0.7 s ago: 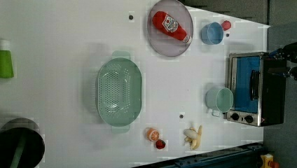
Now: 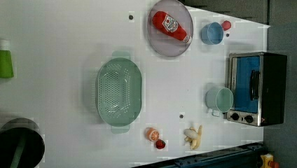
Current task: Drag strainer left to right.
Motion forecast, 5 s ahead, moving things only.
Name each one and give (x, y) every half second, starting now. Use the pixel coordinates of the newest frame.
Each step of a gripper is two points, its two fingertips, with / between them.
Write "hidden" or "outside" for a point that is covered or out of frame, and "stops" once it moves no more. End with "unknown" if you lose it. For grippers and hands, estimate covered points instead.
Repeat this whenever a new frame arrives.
green oval strainer: (119, 92) (119, 92) (119, 92) (119, 92) (122, 93) (130, 90) (140, 88) (156, 88) (173, 86) (189, 90) (196, 90)
black two-finger gripper: outside outside (137, 91)/(152, 113) (132, 86)/(143, 108) (127, 84)/(133, 106) (133, 83)/(137, 105) (145, 81)/(148, 102) (160, 81)/(162, 101) (176, 79)/(177, 98) (189, 84)/(189, 103) (196, 83)/(197, 102)

